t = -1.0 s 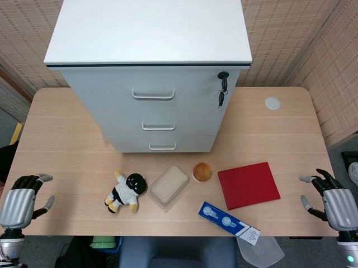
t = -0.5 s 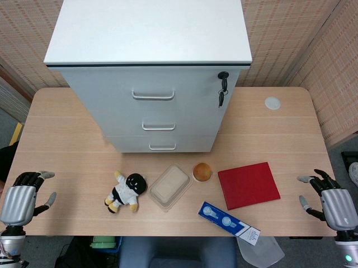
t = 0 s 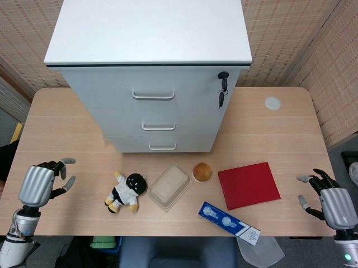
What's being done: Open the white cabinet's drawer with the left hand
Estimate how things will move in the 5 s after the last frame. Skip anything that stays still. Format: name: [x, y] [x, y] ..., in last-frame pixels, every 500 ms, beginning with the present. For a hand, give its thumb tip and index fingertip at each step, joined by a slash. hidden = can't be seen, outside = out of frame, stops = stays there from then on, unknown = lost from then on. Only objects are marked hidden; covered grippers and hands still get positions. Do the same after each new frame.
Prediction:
white drawer: [158, 123] [158, 123] [158, 123] [158, 123] [158, 124] [158, 125] [158, 129] [157, 134] [157, 138] [157, 140] [157, 141]
left robot hand: [74, 177]/[75, 161] [91, 149]/[103, 138] [116, 138]/[130, 127] [133, 134]/[146, 126] [139, 135]/[151, 127] [143, 138]/[155, 130] [142, 146]/[154, 139] [138, 156]/[152, 149] [136, 165]/[151, 158] [133, 173]/[149, 165] [118, 175]/[132, 169]

